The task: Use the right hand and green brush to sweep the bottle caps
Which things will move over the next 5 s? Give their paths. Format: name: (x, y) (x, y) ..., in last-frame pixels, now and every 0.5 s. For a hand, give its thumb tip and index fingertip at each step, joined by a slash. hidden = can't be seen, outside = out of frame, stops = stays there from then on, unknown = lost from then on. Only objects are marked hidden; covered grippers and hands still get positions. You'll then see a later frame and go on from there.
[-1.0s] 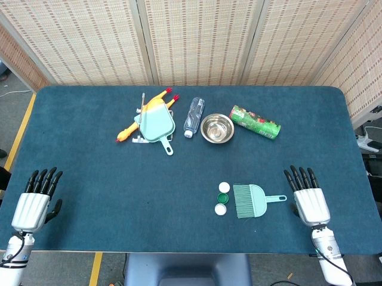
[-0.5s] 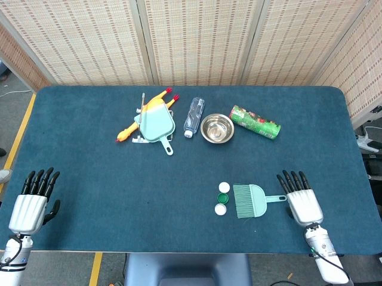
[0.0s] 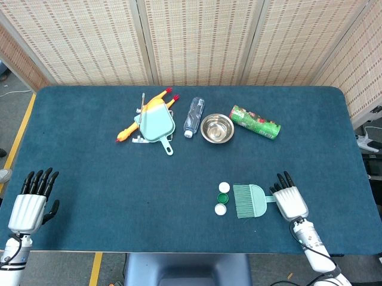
green hand brush: (257, 201) (257, 201) (254, 200) (256, 195) (244, 194) (221, 207) (224, 197) (238, 185) (266, 175) (290, 165) (261, 172)
white bottle cap: (224, 187) (224, 187) (223, 187) (223, 187) (223, 187) (223, 187) hidden hidden (254, 165) (256, 163) hidden
left robot hand: (57, 201)/(57, 173) (56, 200)/(57, 172) (53, 201)/(53, 173) (56, 201)/(57, 173) (56, 201)/(56, 173) (58, 200)/(58, 172) (56, 201)/(57, 173) (57, 200)/(58, 172) (60, 200)/(61, 172) (63, 202)/(65, 174) (63, 201)/(65, 173)
right robot hand: (280, 203)/(271, 188) (277, 202)/(268, 188) (274, 201)/(265, 187) (276, 196)/(268, 183) (267, 192)/(259, 179) (238, 195)/(224, 192) (245, 184)/(241, 174) (258, 173)/(254, 164) (287, 164)/(284, 155) (313, 157)/(312, 147) (281, 160)/(272, 154)

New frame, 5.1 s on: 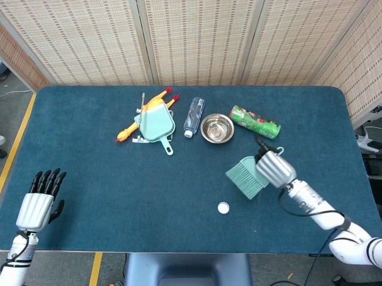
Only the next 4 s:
green hand brush: (252, 175) (228, 198) (228, 196) (243, 183) (271, 168) (285, 158) (273, 156) (267, 156) (279, 154)
white bottle cap: (223, 208) hidden hidden hidden hidden (279, 172) hidden (281, 171) hidden
right robot hand: (272, 161)/(260, 156) (245, 181)/(237, 174) (244, 180)/(236, 174) (260, 171)/(251, 165) (288, 160)/(281, 153) (305, 150)/(301, 142) (294, 147)/(292, 139) (287, 148)/(282, 140) (301, 147)/(299, 138)

